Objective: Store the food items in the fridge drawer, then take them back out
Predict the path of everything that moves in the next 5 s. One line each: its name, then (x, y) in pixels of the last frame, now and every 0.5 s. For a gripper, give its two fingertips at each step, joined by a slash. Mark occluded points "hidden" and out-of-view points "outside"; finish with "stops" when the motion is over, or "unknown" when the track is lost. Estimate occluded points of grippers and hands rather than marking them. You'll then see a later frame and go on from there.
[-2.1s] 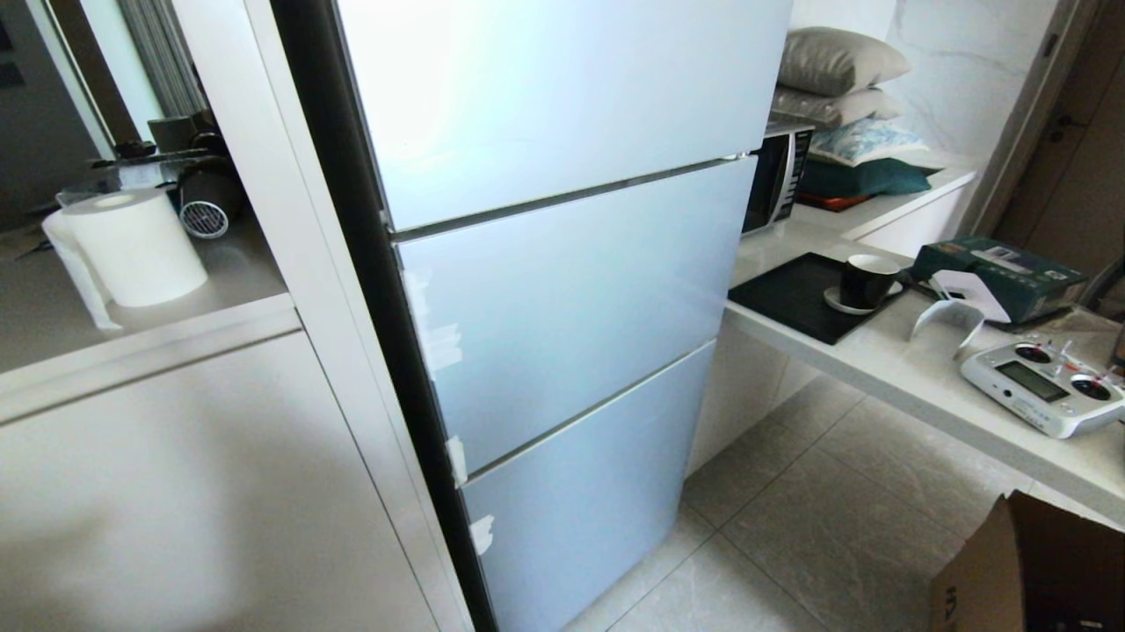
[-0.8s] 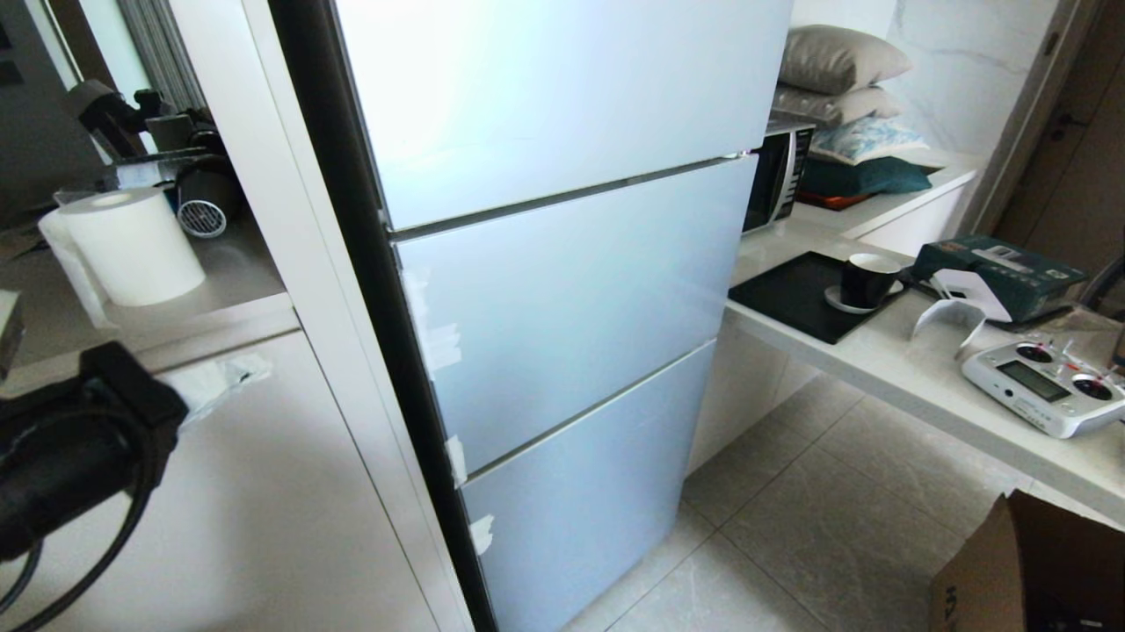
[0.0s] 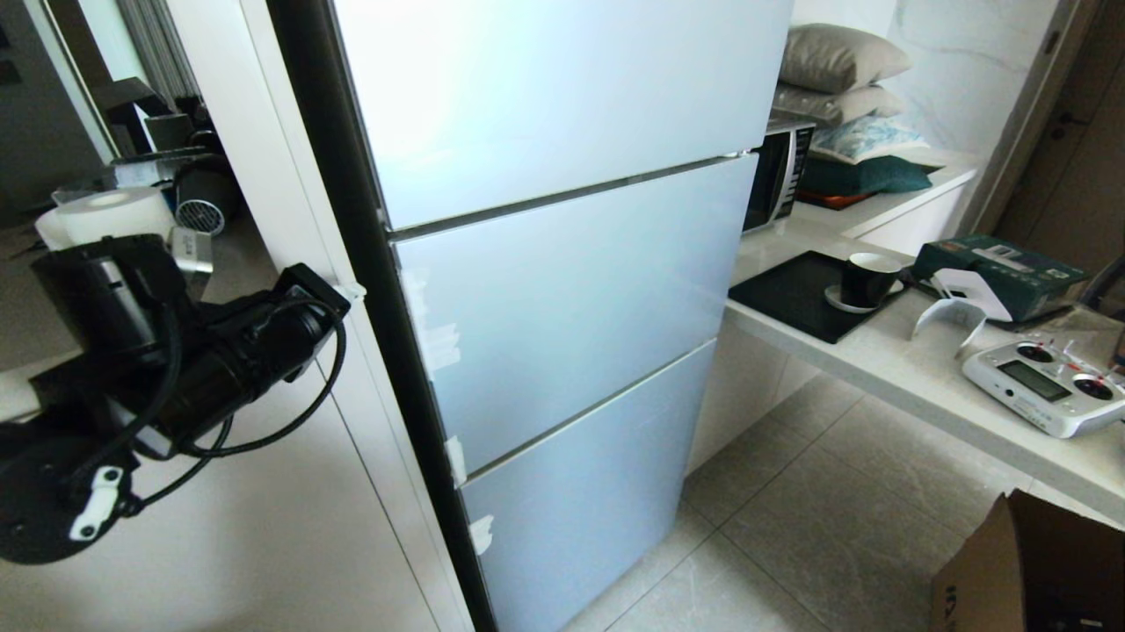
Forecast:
silver middle fridge door: (577, 314) (577, 314) (577, 314) (584, 317) (601, 322) (719, 360) (897, 365) (905, 332) (907, 334) (907, 343) (904, 353)
left gripper: (366, 293)/(357, 286) (381, 282)/(374, 275) (396, 284)/(389, 277) (422, 301)/(415, 294) (458, 322)/(451, 313) (487, 430)/(478, 417) (417, 462)/(408, 448) (194, 487)/(188, 468) outside outside outside

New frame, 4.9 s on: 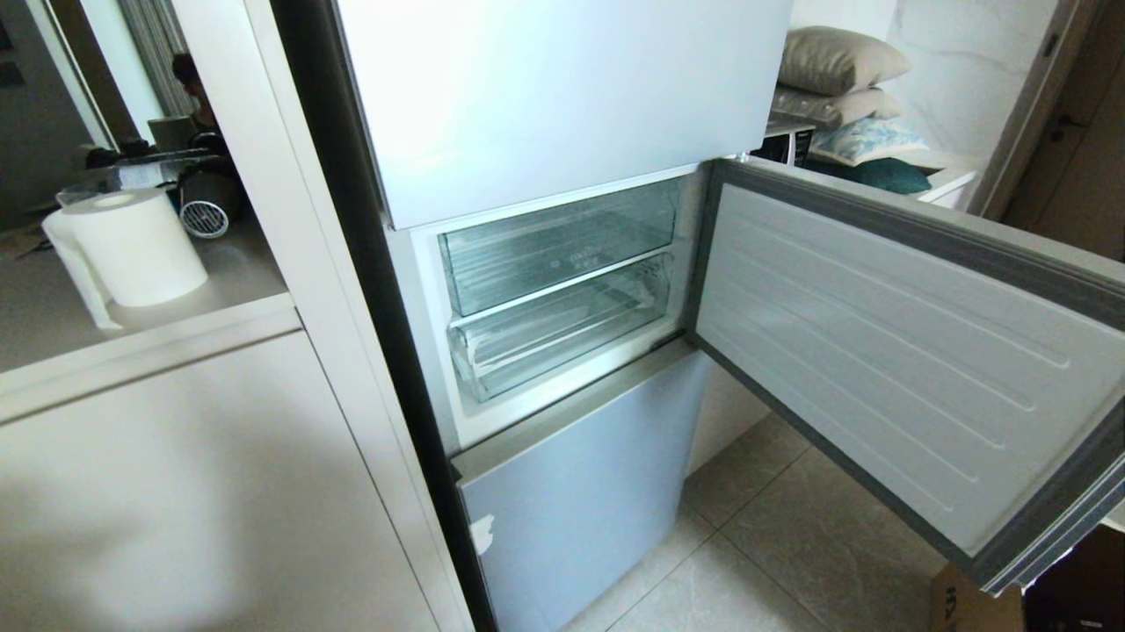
silver middle fridge door: (905, 351) (902, 357) (900, 360) (904, 353) (908, 344) (911, 341) (928, 341) (1036, 354) (1090, 367) (1096, 381) (1103, 395)
clear plastic fridge drawer: (562, 323) (562, 323) (562, 323) (562, 323) (563, 323) (566, 323) (590, 324) (743, 335) (826, 344) (848, 350) (871, 356)
right gripper: outside outside (1007, 420)/(1012, 413) (984, 390)/(989, 385) (910, 372)/(916, 367) (881, 396)/(887, 390) (853, 416)/(860, 411) (832, 420)/(841, 415) (812, 420)/(827, 415) (791, 417)/(818, 413) (771, 415)/(810, 411)

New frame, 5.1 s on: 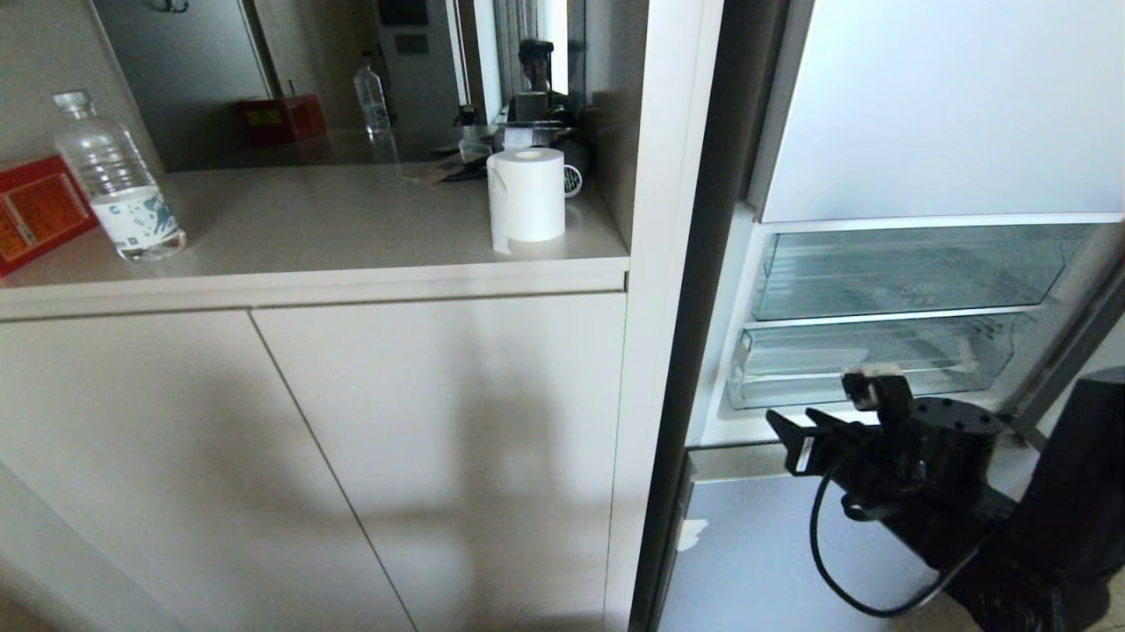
clear plastic fridge drawer: (874, 356) (874, 356) (874, 356) (874, 356) (874, 356) (874, 356) (874, 356) (874, 357) (880, 363) (899, 378) (912, 388)
right gripper: (768, 414)/(809, 411) (764, 407)/(815, 402) (759, 400)/(821, 393) (749, 383)/(813, 377) (738, 368)/(803, 364) (735, 356)/(795, 353) (737, 348)/(782, 346) (738, 350)/(748, 350) (744, 362)/(754, 362) (755, 411)/(776, 406) (779, 447)/(819, 439)

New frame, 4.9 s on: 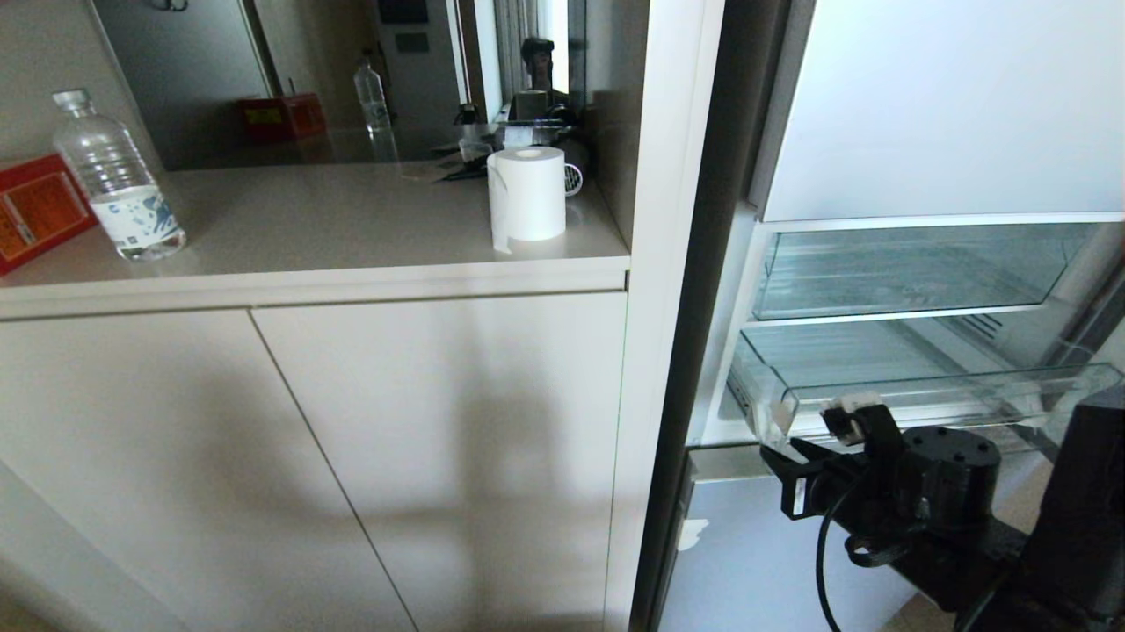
clear plastic fridge drawer: (912, 388) (912, 388) (912, 388) (912, 388) (921, 398) (934, 420) (947, 439) stops
right gripper: (763, 449)/(793, 441) (822, 441)/(891, 434) (870, 363)/(877, 360) (844, 363)/(851, 360) (841, 388)/(848, 384) (868, 424)/(875, 420) (896, 455)/(903, 450) (922, 439)/(929, 436) (965, 383)/(972, 380) (993, 346)/(1000, 342) outside

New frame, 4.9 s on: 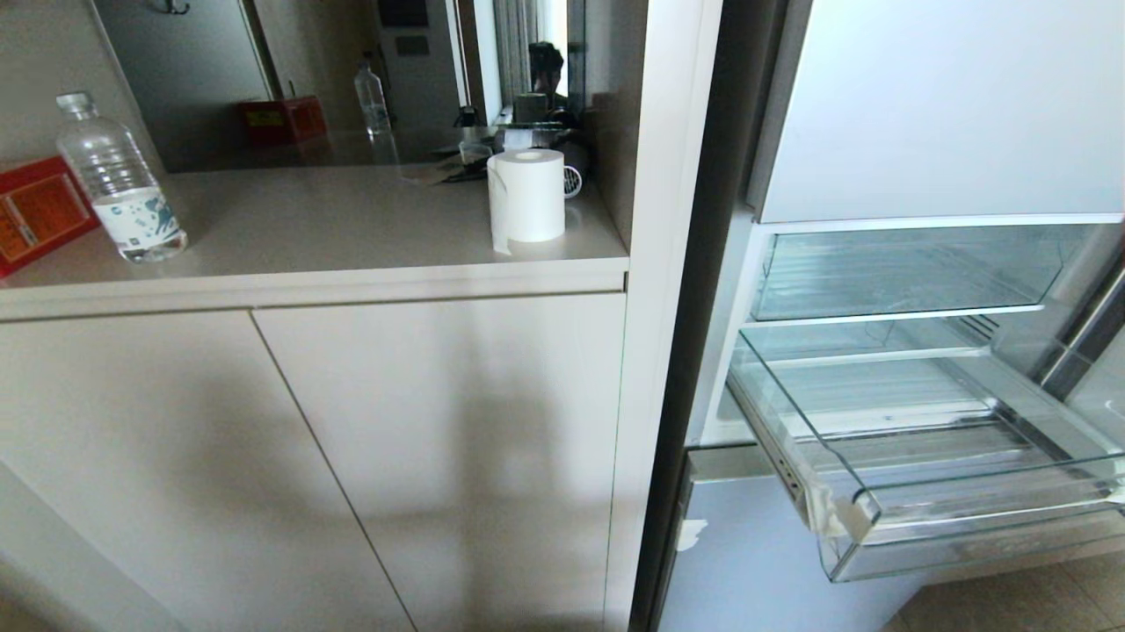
silver middle fridge door: (1104, 390) (1104, 390) (1100, 388) (1056, 347) (939, 332) (912, 326) stops
clear plastic fridge drawer: (951, 444) (951, 444) (946, 442) (793, 399) (638, 384) (616, 382) stops

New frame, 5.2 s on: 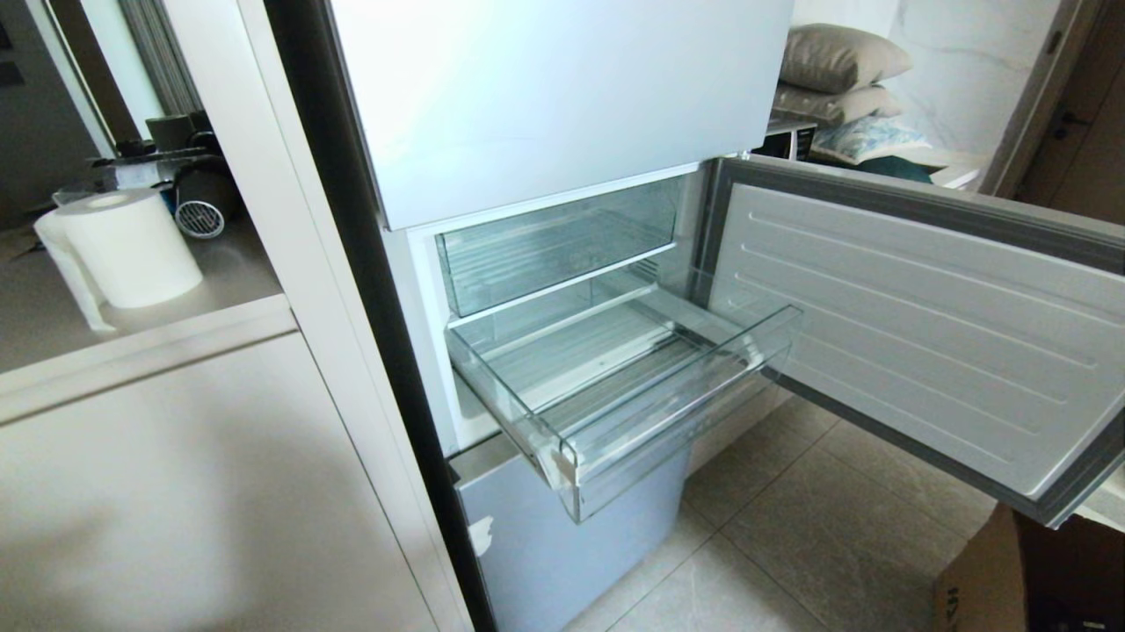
red-orange toy food: hidden hidden hidden hidden hidden hidden (1079, 465) (908, 375) (742, 297) (674, 312) (649, 365)
right gripper: outside outside outside outside outside outside (1006, 444)/(1049, 434) (842, 361)/(885, 350) (694, 288)/(730, 280) (640, 284)/(682, 270) (629, 293)/(689, 267)

